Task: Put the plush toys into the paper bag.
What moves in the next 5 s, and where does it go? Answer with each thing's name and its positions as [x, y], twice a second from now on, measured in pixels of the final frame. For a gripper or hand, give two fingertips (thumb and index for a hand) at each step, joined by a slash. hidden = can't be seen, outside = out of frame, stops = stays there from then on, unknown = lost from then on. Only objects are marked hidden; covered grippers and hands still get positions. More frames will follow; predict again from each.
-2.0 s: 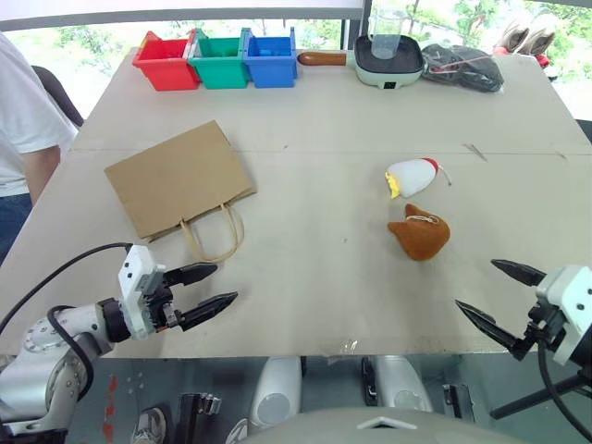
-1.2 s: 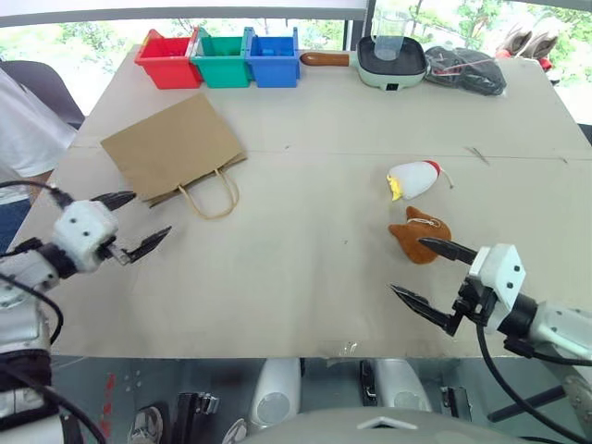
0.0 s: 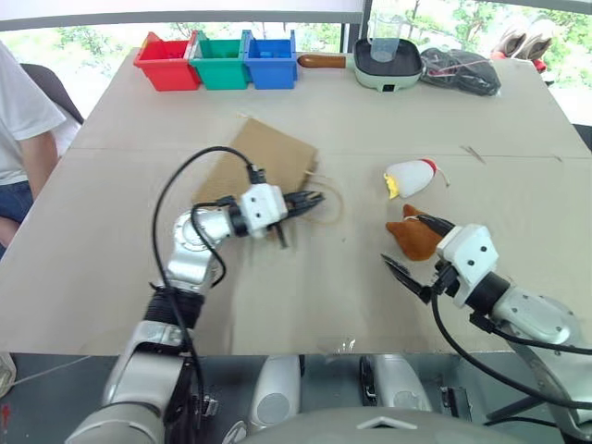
brown paper bag: [257, 176] [304, 200] [294, 205] [294, 201] [295, 197] [295, 193] [298, 190] [291, 191] [287, 190] [289, 189] [310, 196]
brown plush toy: [416, 233] [414, 228] [411, 229] [415, 229] [395, 216] [375, 202] [344, 198] [301, 204] [299, 203] [298, 202] hidden
white chicken plush toy: [409, 178] [402, 176] [401, 176] [406, 177] [407, 176] [407, 176] [407, 176] [408, 176] [405, 175] [408, 177] [338, 197]
left gripper: [321, 192]/[325, 198] [310, 183]/[311, 187] [291, 129]/[293, 132] [270, 111]/[271, 114] [285, 119]/[286, 122] [300, 128]/[301, 130] [314, 133]/[316, 136] [328, 146]/[330, 149] [288, 130]/[290, 133] [299, 124]/[301, 128] [314, 121]/[315, 125]
right gripper: [416, 216]/[381, 254] [360, 220]/[352, 229] [312, 216]/[308, 220] [336, 206]/[320, 223] [345, 199]/[333, 214] [354, 191]/[346, 204] [349, 196]/[346, 207] [302, 200]/[296, 219] [400, 152]/[373, 179] [411, 166]/[402, 173] [340, 186]/[333, 200]

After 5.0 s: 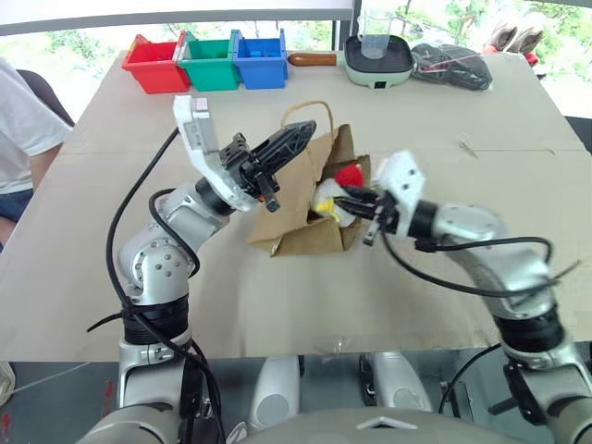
brown paper bag: [310, 196] [288, 210] [265, 223] [265, 220] [259, 215] [250, 217] [280, 179] [335, 148] [340, 128] [352, 142] [356, 147]
brown plush toy: hidden hidden hidden hidden [266, 225] [251, 227] hidden hidden hidden [352, 161] [363, 153]
white chicken plush toy: [338, 197] [320, 214] [302, 231] [300, 230] [297, 228] [278, 238] [280, 192] [326, 141] [316, 130] [340, 143] [350, 136]
left gripper: [314, 121]/[315, 125] [308, 141]/[310, 144] [303, 160]/[304, 164] [278, 151]/[278, 154] [254, 133]/[256, 138] [248, 134]/[250, 139] [241, 84]/[245, 89] [262, 93]/[265, 98] [254, 41]/[257, 45] [290, 99]/[290, 103] [265, 118]/[287, 137]
right gripper: [340, 186]/[333, 200] [321, 200]/[316, 230] [302, 215]/[300, 260] [389, 228]/[367, 250] [355, 228]/[334, 242] [338, 245]/[332, 251] [355, 167]/[353, 172] [392, 115]/[390, 118] [435, 33]/[432, 38] [413, 118]/[412, 122] [444, 152]/[426, 163]

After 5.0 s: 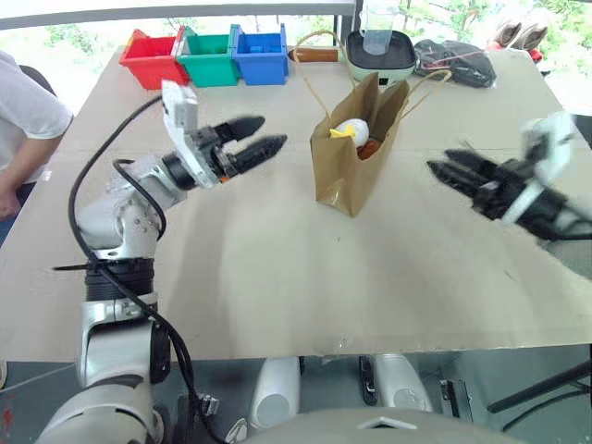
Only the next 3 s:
brown paper bag: [356, 147] [353, 139] [366, 136] [374, 140] [348, 177] [339, 187] [336, 188]
white chicken plush toy: [350, 136] [343, 128] [352, 128] [359, 133] [343, 159] [337, 164] [339, 168]
left gripper: [265, 118]/[287, 137] [310, 162]/[339, 185] [327, 161]/[351, 175] [336, 166]/[348, 171] [302, 187]/[309, 192] [270, 199]/[279, 212] [233, 208]/[246, 235]
right gripper: [444, 152]/[426, 163] [357, 168]/[352, 174] [402, 160]/[384, 177] [444, 165]/[407, 198] [481, 216]/[437, 256] [485, 224]/[441, 266] [480, 222]/[440, 265]
human hand: [17, 209]/[5, 219] [18, 216]/[7, 228] [20, 217]/[10, 229] [21, 216]/[12, 229] [19, 220]/[11, 232] [17, 222]/[10, 234] [16, 225]/[8, 236]

